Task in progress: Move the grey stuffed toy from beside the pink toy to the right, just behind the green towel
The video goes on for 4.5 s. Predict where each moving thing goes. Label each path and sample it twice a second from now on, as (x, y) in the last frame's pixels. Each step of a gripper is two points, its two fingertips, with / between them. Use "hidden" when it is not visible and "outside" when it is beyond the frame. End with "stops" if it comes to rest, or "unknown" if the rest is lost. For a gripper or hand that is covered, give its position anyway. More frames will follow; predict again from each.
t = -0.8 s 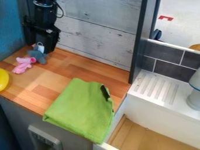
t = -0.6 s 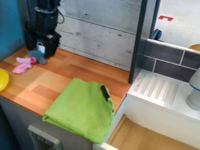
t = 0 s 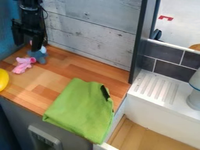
grey stuffed toy: (38, 54) (38, 54) (37, 52) (36, 51) (59, 56) (88, 62) (105, 67) (105, 71) (105, 74) (104, 77)
pink stuffed toy: (24, 65) (23, 65) (22, 66) (21, 67) stops
black robot gripper: (19, 45)/(35, 51) (22, 53)/(38, 57) (24, 53)/(37, 56) (26, 53)/(37, 56) (49, 58)/(59, 61) (78, 64)/(87, 67) (94, 67)/(104, 70) (91, 65)/(105, 68) (89, 64)/(105, 67) (87, 63)/(105, 65)

